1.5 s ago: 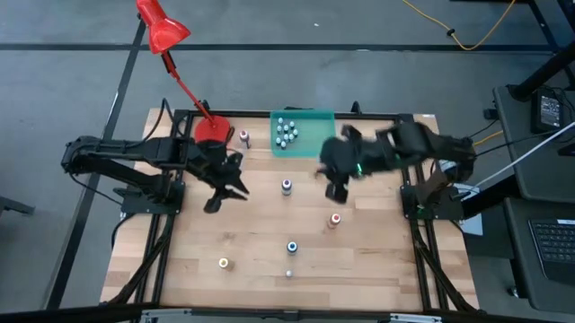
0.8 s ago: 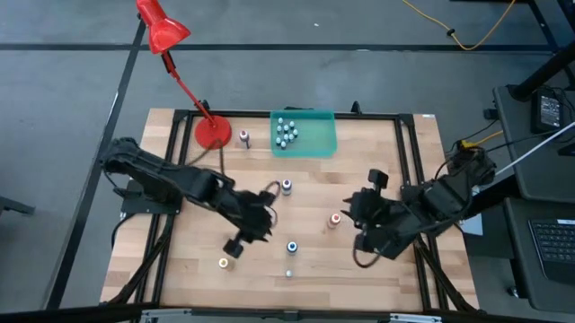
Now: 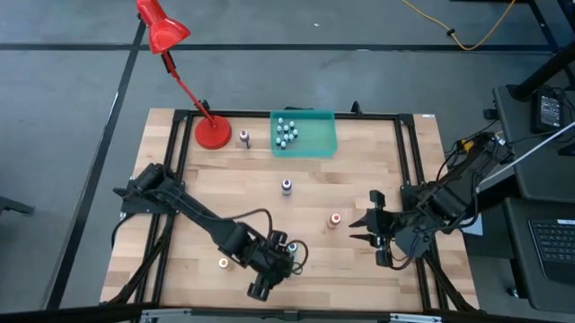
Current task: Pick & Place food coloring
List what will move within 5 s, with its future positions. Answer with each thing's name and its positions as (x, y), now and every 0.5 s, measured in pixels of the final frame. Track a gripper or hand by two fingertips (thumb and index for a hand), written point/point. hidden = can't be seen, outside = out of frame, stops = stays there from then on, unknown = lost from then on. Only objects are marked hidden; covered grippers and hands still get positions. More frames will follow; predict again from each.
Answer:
robot's left gripper: (284, 263)/(279, 279) (289, 271)/(284, 286) (293, 266)/(288, 281) (292, 266)/(288, 280) (292, 267)/(289, 277) (291, 270)/(289, 277) (289, 277)/(288, 281) (291, 274)/(290, 278) (289, 226)/(288, 230) (294, 163)/(293, 166) (299, 133)/(298, 136)
robot's right gripper: (351, 236)/(350, 228) (349, 244)/(348, 236) (349, 244)/(348, 236) (349, 244)/(348, 236) (349, 245)/(348, 236) (349, 244)/(348, 235) (350, 244)/(348, 235) (350, 244)/(348, 235) (343, 237)/(341, 228) (326, 200)/(327, 192) (323, 169)/(324, 162)

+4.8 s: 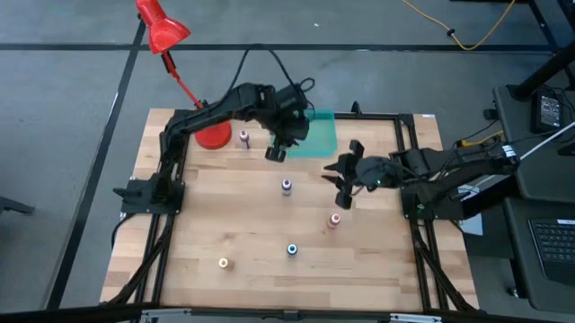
robot's left gripper: (297, 142)/(296, 145) (303, 136)/(302, 139) (306, 139)/(305, 142) (304, 140)/(304, 142) (305, 139)/(305, 142) (305, 139)/(304, 142) (300, 139)/(300, 143) (293, 124)/(294, 130) (261, 115)/(262, 121) (257, 115)/(260, 120) (245, 129)/(248, 136)
robot's right gripper: (322, 177)/(324, 170) (325, 154)/(327, 147) (331, 158)/(331, 150) (337, 162)/(336, 154) (338, 163)/(337, 156) (338, 165)/(337, 157) (338, 165)/(337, 157) (338, 163)/(337, 156) (338, 157)/(338, 150) stops

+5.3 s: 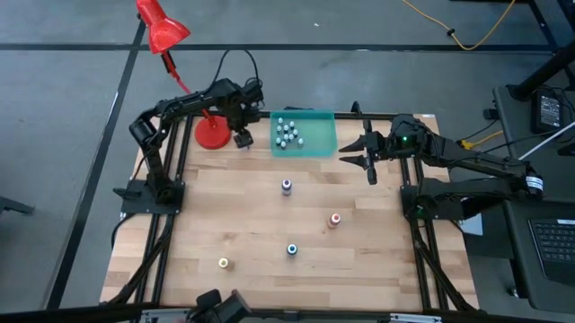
burgundy food coloring bottle: (244, 139) hidden hidden hidden (265, 111) (283, 112) (306, 112) (308, 118) (305, 126) (305, 127) hidden
robot's left gripper: (239, 134)/(244, 143) (242, 129)/(247, 141) (241, 136)/(245, 146) (244, 137)/(247, 143) (253, 114)/(256, 121) (284, 99)/(287, 107) (307, 109)/(308, 116) (306, 117)/(308, 123) (304, 122)/(305, 128) (303, 121)/(304, 127) (303, 126)/(304, 132)

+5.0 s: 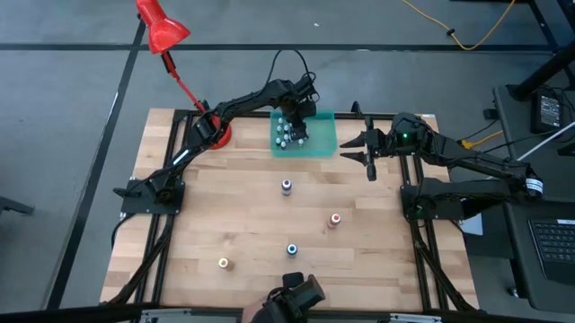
burgundy food coloring bottle: hidden hidden (313, 121) (310, 123) (306, 126) (303, 129) (303, 129) (305, 128) stops
hand on the left: (274, 309)/(269, 298) (278, 307)/(276, 295) (282, 305)/(283, 292) (281, 305)/(281, 293) (280, 306)/(276, 294) (278, 306)/(272, 296) (278, 306)/(274, 295) (280, 306)/(282, 290) (282, 304)/(284, 289) (283, 304)/(281, 286) outside
robot's left gripper: (303, 126)/(304, 132) (306, 126)/(307, 133) (314, 113)/(315, 120) (305, 117)/(306, 124) (307, 123)/(307, 130) (303, 124)/(303, 131) (302, 124)/(303, 131) (304, 124)/(305, 132) (307, 120)/(308, 130) (307, 111)/(308, 122) (305, 89)/(307, 102)

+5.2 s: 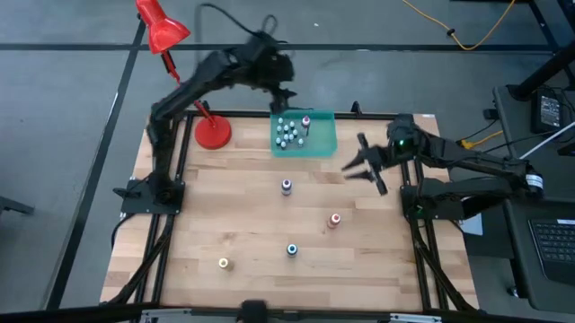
red food coloring bottle: (333, 221) (333, 221) (333, 221) (333, 221) (333, 221) (335, 206) (337, 188) (332, 156) (325, 120) (322, 118) (322, 118)
robot's left gripper: (294, 82)/(297, 95) (245, 93)/(247, 107) (221, 131)/(217, 146) (220, 145)/(217, 158) (218, 144)/(215, 158) (218, 143)/(215, 156) (218, 143)/(215, 156) (220, 142)/(218, 155) (226, 133)/(225, 145) (226, 128)/(226, 141) (226, 128)/(226, 141)
robot's right gripper: (344, 177)/(342, 170) (352, 204)/(349, 197) (345, 216)/(344, 207) (340, 229)/(341, 210) (332, 227)/(333, 212) (332, 225)/(334, 216) (337, 205)/(337, 197) (329, 126)/(331, 118) (324, 116)/(326, 109) (320, 120)/(323, 113) (319, 120)/(322, 112)

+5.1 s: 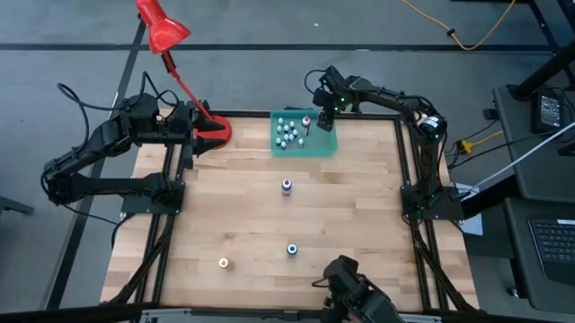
violet food coloring bottle: (287, 188) (287, 188) (287, 188) (287, 188) (287, 188) (287, 188) (287, 188) (287, 188) (292, 180) (306, 156) (317, 136)
robot's left gripper: (226, 128)/(226, 141) (226, 128)/(226, 141) (226, 130)/(226, 142) (226, 135)/(224, 149) (224, 143)/(220, 157) stops
robot's right gripper: (319, 120)/(322, 112) (321, 112)/(325, 102) (324, 125)/(324, 112) (316, 165)/(310, 151) (299, 178)/(293, 158) (292, 192)/(287, 174) (287, 195)/(282, 178) (286, 191)/(283, 182) (290, 185)/(288, 178) (306, 156)/(305, 148) (320, 128)/(320, 121)

